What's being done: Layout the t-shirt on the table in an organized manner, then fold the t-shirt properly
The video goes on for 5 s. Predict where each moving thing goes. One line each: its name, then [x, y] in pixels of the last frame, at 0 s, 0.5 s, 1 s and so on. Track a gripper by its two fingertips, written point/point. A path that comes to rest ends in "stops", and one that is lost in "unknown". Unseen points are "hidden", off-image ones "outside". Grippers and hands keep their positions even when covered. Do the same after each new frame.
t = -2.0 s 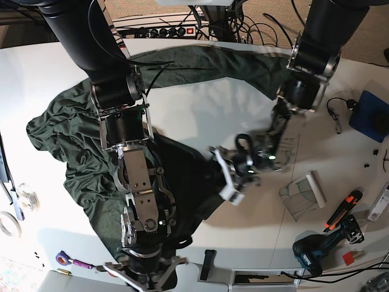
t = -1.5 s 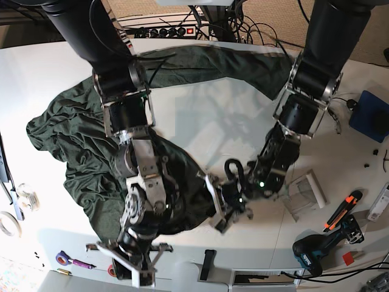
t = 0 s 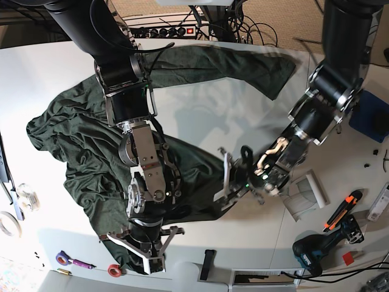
dark green long-sleeved t-shirt: [140, 148] [146, 142] [147, 139] [149, 140] [150, 140] [150, 140] [149, 139] [149, 140] [149, 142] [148, 144] [150, 155]
robot's left gripper: [223, 175]/[223, 174] [217, 125]/[217, 124] [213, 137]/[209, 129] [248, 170]/[237, 159] [237, 181]/[226, 172] [236, 174]/[228, 167] [224, 159]/[223, 157] [230, 181]/[229, 181] [244, 188]/[244, 187] [250, 219]/[249, 219] [250, 214]/[249, 213]
robot's right gripper: [138, 255]/[137, 255] [165, 253]/[164, 253] [178, 255]/[177, 255] [178, 255]/[177, 255] [177, 250]/[176, 251] [170, 251]/[169, 251] [170, 251]/[169, 251] [171, 256]/[169, 257] [146, 251]/[145, 251] [181, 233]/[180, 233] [185, 257]/[184, 257]

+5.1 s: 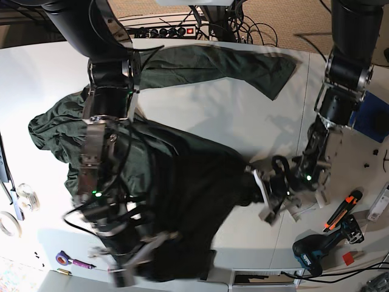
dark green long-sleeved t-shirt: [151, 158] [143, 146] [148, 147] [153, 150] [157, 150] [158, 149] [159, 147] [161, 149] stops
robot's left gripper: [250, 203]/[249, 203] [245, 172]/[244, 172] [247, 142]/[246, 141] [242, 137]/[242, 136] [227, 95]/[227, 94] [227, 96]/[227, 95] [235, 102]/[235, 102] [265, 143]/[265, 143] [292, 156]/[284, 150] [256, 183]/[238, 169] [229, 162]/[213, 147]
robot's right gripper: [159, 270]/[158, 270] [145, 268]/[144, 268] [173, 278]/[172, 279] outside [206, 281]/[205, 282] [216, 285]/[202, 290] outside [91, 210]/[80, 210] [72, 145]/[63, 146] [49, 107]/[42, 106] [54, 105]/[46, 101]

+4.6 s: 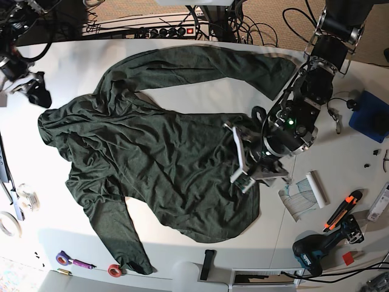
dark green long-sleeved t-shirt: [163, 151] [163, 151] [163, 151] [163, 151] [162, 150] [162, 150] [162, 150] [161, 149] [156, 144] [152, 142] [156, 142]
robot's left gripper: [244, 181]/[227, 166] [230, 162]/[214, 146] [231, 162]/[215, 147] [231, 162]/[215, 147] [231, 162]/[215, 147] [234, 163]/[218, 148] [234, 160]/[218, 145] [234, 160]/[218, 145] [234, 160]/[218, 145] [223, 151]/[223, 150] [243, 139]/[243, 139]
robot's right gripper: [53, 101]/[46, 100] [52, 110]/[45, 106] [64, 115]/[55, 111] [61, 113]/[55, 110] [69, 113]/[61, 110] [60, 107]/[56, 106] [49, 105]/[48, 104] [68, 110]/[55, 107] [44, 95]/[43, 95] stops

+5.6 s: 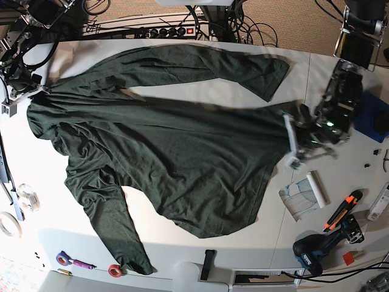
dark green long-sleeved t-shirt: [160, 142] [159, 139] [157, 136] [161, 139] [162, 139] [165, 139] [167, 139] [168, 139] [168, 139] [165, 137] [161, 134]
robot's left gripper: [292, 146]/[291, 146] [297, 154]/[297, 154] [245, 111]/[245, 111] [286, 128]/[286, 128] [291, 128]/[291, 128] [296, 135]/[284, 127] [277, 156]/[266, 144] [383, 163]/[370, 157] [380, 136]/[367, 130] [380, 136]/[368, 130] [358, 96]/[345, 91]
robot's right gripper: [42, 93]/[41, 92] [41, 92]/[40, 91] [41, 92]/[40, 91] [47, 99]/[46, 99] [53, 94]/[51, 94] [49, 108]/[38, 105] [41, 122]/[29, 121] [57, 79]/[49, 77] [92, 77]/[85, 74] [89, 73]/[88, 73] [73, 67]/[72, 66]

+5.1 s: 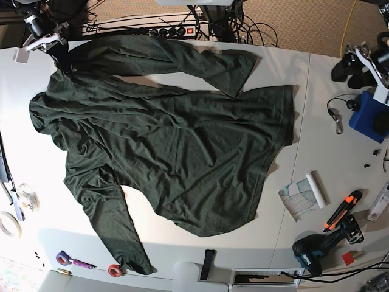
dark green long-sleeved t-shirt: [160, 134] [160, 134] [160, 134] [160, 134] [159, 134] [159, 134] [158, 134] [158, 133] [157, 133] [159, 145] [160, 148]
robot's left gripper: [351, 89]/[336, 83] [285, 72]/[270, 63] [266, 82]/[252, 74] [243, 71]/[231, 61] [249, 65]/[249, 65] [271, 74]/[271, 74] [270, 71]/[270, 70] [281, 77]/[280, 76] [285, 80]/[284, 80] [275, 126]/[275, 125] [282, 143]/[281, 142]
robot's right gripper: [73, 67]/[72, 66] [73, 67]/[73, 67] [73, 68]/[72, 68] [73, 68]/[72, 67] [73, 68]/[72, 68] [69, 66]/[68, 66] [66, 56]/[65, 56] [69, 55]/[67, 56] [70, 47]/[69, 47] [67, 92]/[66, 93] [88, 117]/[86, 117]

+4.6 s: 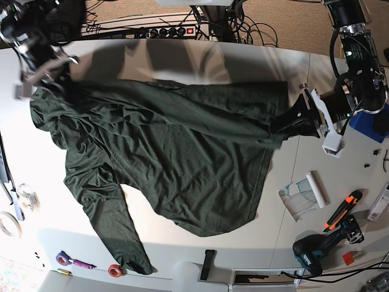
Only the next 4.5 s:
robot's left gripper: [276, 135]/[275, 134] [283, 143]/[282, 143] [285, 133]/[284, 133] [289, 126]/[281, 121] [291, 138]/[282, 131] [321, 143]/[311, 137] [286, 126]/[286, 126] [260, 126]/[260, 126] [261, 132]/[261, 132] [276, 113]/[275, 113]
robot's right gripper: [77, 97]/[76, 97] [84, 120]/[83, 120] [94, 109]/[92, 109] [98, 107]/[89, 107] [95, 123]/[81, 123] [57, 116]/[42, 113] [49, 101]/[48, 101] [57, 98]/[56, 98] [52, 95]/[52, 95] [57, 89]/[57, 89]

